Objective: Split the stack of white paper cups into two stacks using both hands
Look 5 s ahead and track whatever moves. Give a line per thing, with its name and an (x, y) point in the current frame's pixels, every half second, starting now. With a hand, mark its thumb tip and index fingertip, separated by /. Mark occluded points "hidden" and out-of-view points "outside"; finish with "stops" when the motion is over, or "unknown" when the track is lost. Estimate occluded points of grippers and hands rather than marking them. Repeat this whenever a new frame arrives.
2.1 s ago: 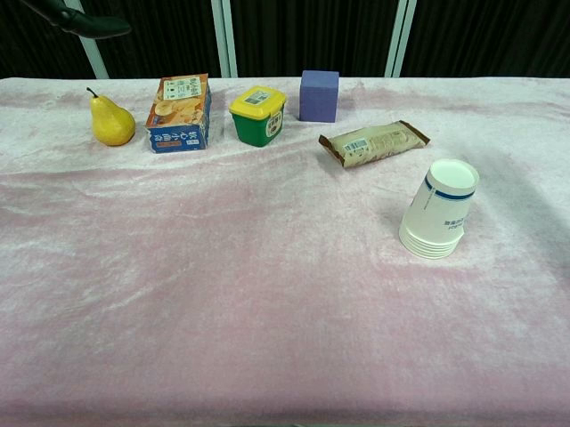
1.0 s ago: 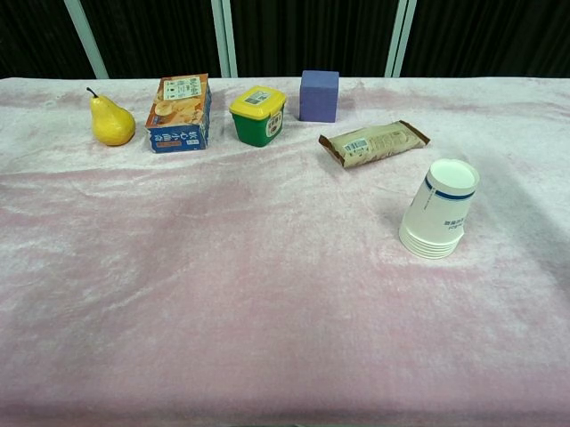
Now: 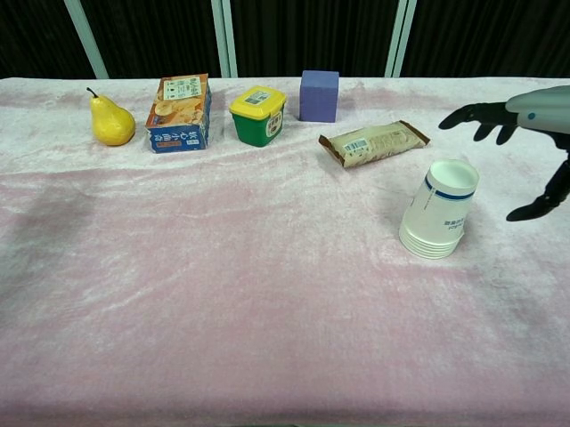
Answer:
stack of two white paper cups: (440, 205) (440, 205) (439, 205) (435, 197) (456, 119) (451, 29) (391, 4) (354, 6) (340, 3) (343, 5) (343, 9)
stack of four white paper cups: (436, 214) (436, 214) (435, 215) (431, 208) (442, 134) (431, 39) (367, 7) (319, 10) (306, 6) (309, 8) (306, 13)
right robot hand: (507, 218)/(439, 127) (477, 224)/(415, 145) (452, 222)/(409, 173) (442, 213)/(412, 179) (463, 125)/(443, 90) (489, 39)/(481, 4) outside (368, 0)/(347, 8) (354, 0)/(336, 7) (357, 0)/(340, 12) (355, 0)/(337, 24)

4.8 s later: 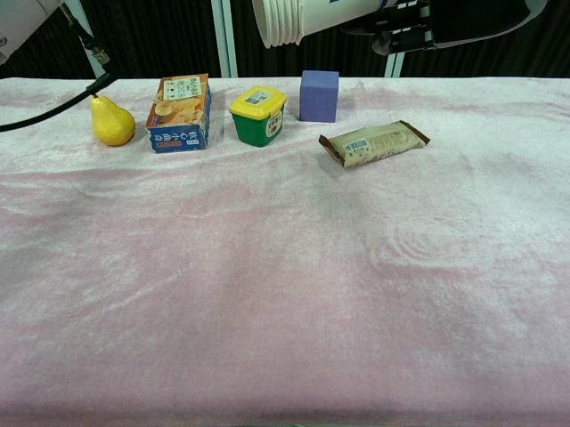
stack of two white paper cups: (344, 8) (342, 10) (345, 13) (352, 11) (374, 14) (416, 47) (454, 111) (452, 179) (445, 189) (444, 195) (447, 204)
stack of four white paper cups: (307, 12) (304, 15) (306, 17) (305, 16) (274, 20) (203, 41) (98, 101) (37, 162) (37, 181) (37, 184) (52, 176)
left robot hand: outside outside outside outside outside (123, 18)/(139, 3) (66, 66)/(79, 56) (14, 131)/(21, 125) (25, 152)/(30, 146) (27, 156)/(32, 150) (35, 158)/(63, 130)
right robot hand: (356, 0)/(338, 20) (353, 0)/(335, 29) (355, 0)/(338, 33) (367, 0)/(349, 31) (392, 0)/(371, 30) (428, 33)/(415, 34) (458, 112)/(443, 85) (453, 194)/(431, 158) (447, 205)/(424, 169) (446, 209)/(424, 174) (449, 218)/(426, 184)

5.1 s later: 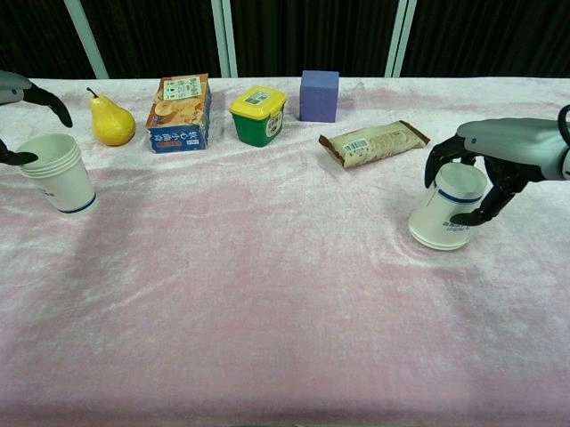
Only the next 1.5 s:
stack of two white paper cups: (447, 206) (454, 216) stops
left robot hand: (37, 158)/(70, 125) (35, 141)/(71, 93) outside outside
right robot hand: (450, 220)/(427, 187) (493, 214)/(451, 155) (543, 189)/(491, 100) outside

